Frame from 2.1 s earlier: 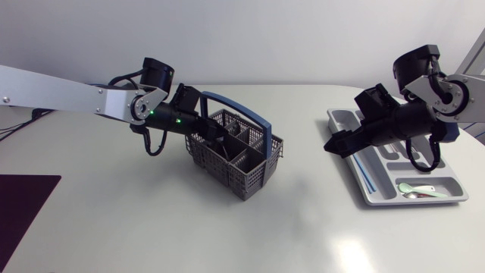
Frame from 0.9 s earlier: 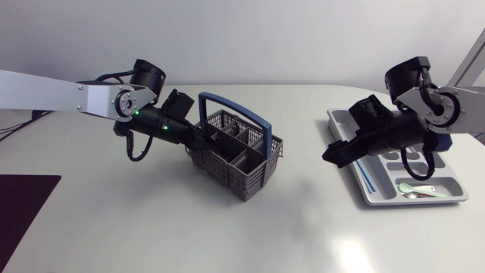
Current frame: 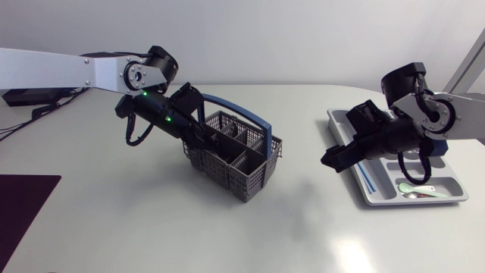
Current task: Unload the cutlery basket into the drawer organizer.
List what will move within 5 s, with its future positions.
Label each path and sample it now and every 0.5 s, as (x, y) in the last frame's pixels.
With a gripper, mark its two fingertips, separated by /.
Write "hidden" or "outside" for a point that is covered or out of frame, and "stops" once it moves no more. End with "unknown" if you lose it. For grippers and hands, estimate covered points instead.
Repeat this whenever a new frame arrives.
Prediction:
metal spoon: (217, 152) (216, 152) (216, 152) (217, 153) (219, 153) (220, 151) (219, 132) (227, 100) (244, 93) (250, 91) (254, 90)
robot's left gripper: (215, 145)/(218, 149) (200, 132)/(209, 140) (200, 139)/(209, 145) (204, 141)/(210, 145) (214, 146)/(218, 148) (220, 146)/(220, 147) (214, 112)/(214, 112) (222, 80)/(222, 80) (238, 64)/(239, 64) (244, 69)/(244, 68) (244, 66)/(245, 66)
robot's right gripper: (320, 164)/(345, 152) (319, 166)/(344, 154) (319, 166)/(343, 154) (319, 166)/(344, 154) (319, 170)/(344, 157) (321, 171)/(345, 158) (327, 164)/(353, 150) (299, 156)/(327, 125) (254, 132)/(286, 97) (239, 105)/(256, 88) (248, 91)/(251, 88)

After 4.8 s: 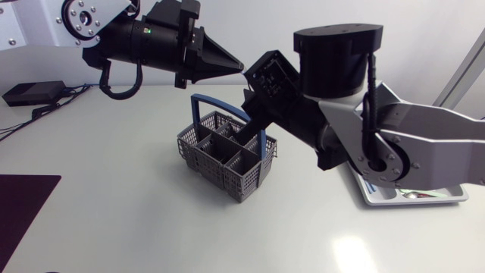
metal spoon: (252, 90) (257, 89) (263, 84) (319, 107) (375, 136) (409, 162) (412, 173) (414, 184) (415, 191) stops
robot's left gripper: (244, 67)/(244, 67) (245, 68)/(247, 64) (235, 51)/(247, 29) (209, 36)/(222, 16) (191, 69)/(212, 71) (175, 95)/(194, 102) (172, 103)/(191, 111) (166, 107)/(185, 115) (147, 109)/(167, 116) (164, 129)/(178, 134) (182, 135)/(188, 137)
robot's right gripper: (246, 91)/(254, 84) (253, 88)/(253, 87) (263, 94)/(263, 94) (306, 118)/(306, 118) (369, 145)/(369, 145) (411, 182)/(411, 182) (430, 192)/(430, 192) (428, 190)/(427, 182) (386, 185)/(387, 169) (301, 171)/(306, 156) (276, 162)/(277, 160)

